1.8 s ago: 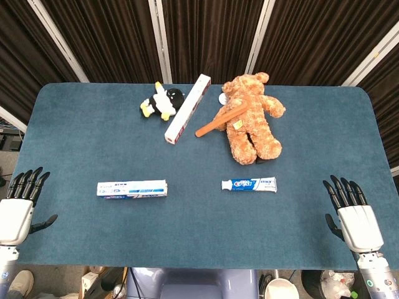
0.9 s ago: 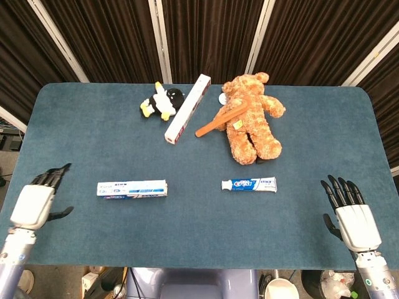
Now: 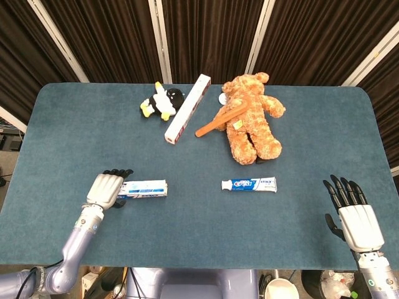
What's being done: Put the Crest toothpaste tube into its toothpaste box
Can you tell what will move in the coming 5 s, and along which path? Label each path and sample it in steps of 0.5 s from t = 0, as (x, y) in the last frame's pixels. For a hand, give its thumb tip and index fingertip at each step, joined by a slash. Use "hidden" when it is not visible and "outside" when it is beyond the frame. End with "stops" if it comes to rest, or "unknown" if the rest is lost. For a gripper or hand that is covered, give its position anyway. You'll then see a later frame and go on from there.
Crest toothpaste box: (132, 189) (134, 189) (132, 176) (123, 171) (111, 168) (106, 164) (108, 164) (107, 163) (106, 163) (106, 164) (109, 165)
left robot hand: (125, 202)/(133, 171) (129, 199)/(134, 179) (126, 185)/(132, 165) (117, 180)/(122, 160) (107, 177)/(111, 157) (102, 174)/(106, 153) (103, 174)/(108, 154) (102, 173)/(106, 153) (101, 173)/(106, 152) (102, 173)/(106, 153) (104, 175)/(108, 154)
right robot hand: (327, 214)/(324, 181) (327, 214)/(324, 181) (321, 206)/(318, 172) (302, 201)/(296, 168) (278, 196)/(268, 167) (266, 197)/(256, 169) (269, 194)/(261, 173) (264, 193)/(254, 170) (261, 192)/(250, 169) (262, 192)/(254, 175) (267, 190)/(261, 175)

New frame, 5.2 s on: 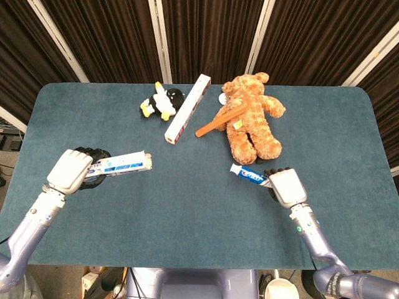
Crest toothpaste box: (111, 166) (143, 167) (175, 161) (197, 153) (207, 146) (220, 147) (223, 146) (230, 151) (241, 154) (246, 155) (262, 156)
Crest toothpaste tube: (256, 178) (287, 158) (309, 143) (315, 139) (314, 141) (310, 145) (301, 151) (302, 153) (299, 154) (294, 154) (295, 154)
left robot hand: (106, 176)/(110, 155) (137, 176)/(142, 156) (169, 170)/(174, 151) (192, 162)/(197, 142) (202, 156)/(206, 137) (214, 156)/(219, 137) (219, 155)/(223, 135) (224, 160)/(229, 140) (233, 162)/(239, 142) (236, 164)/(244, 143) (251, 166)/(259, 145)
right robot hand: (270, 188)/(265, 174) (301, 169)/(297, 154) (327, 155)/(322, 138) (337, 150)/(330, 133) (336, 153)/(328, 134) (333, 156)/(324, 138) (325, 161)/(315, 144) (325, 162)/(315, 145) (324, 163)/(313, 147) stops

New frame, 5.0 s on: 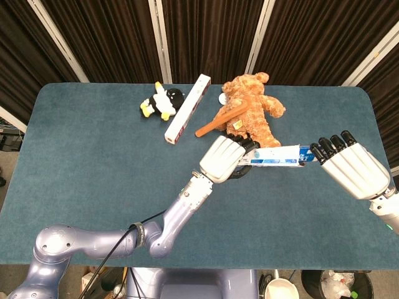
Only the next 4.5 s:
Crest toothpaste box: (262, 156) (259, 156) (261, 156) (258, 153) (240, 150) (204, 139) (186, 133) (187, 138) (176, 156) (161, 176)
Crest toothpaste tube: (295, 154) (284, 155) (285, 154) (282, 152) (265, 149) (225, 134) (196, 124) (193, 129) hidden hidden
left robot hand: (251, 166)/(259, 145) (249, 166)/(257, 145) (252, 165)/(258, 145) (251, 163)/(255, 142) (235, 160)/(239, 139) (203, 151)/(202, 129) (185, 147)/(179, 122) (183, 152)/(181, 130) (171, 167)/(174, 147) (156, 185)/(162, 166)
right robot hand: (322, 161)/(312, 147) (315, 163)/(304, 151) (315, 163)/(299, 143) (316, 161)/(294, 142) (332, 152)/(311, 127) (355, 144)/(335, 115) (362, 144)/(343, 115) (364, 147)/(346, 117) (359, 151)/(345, 119) (352, 154)/(340, 122)

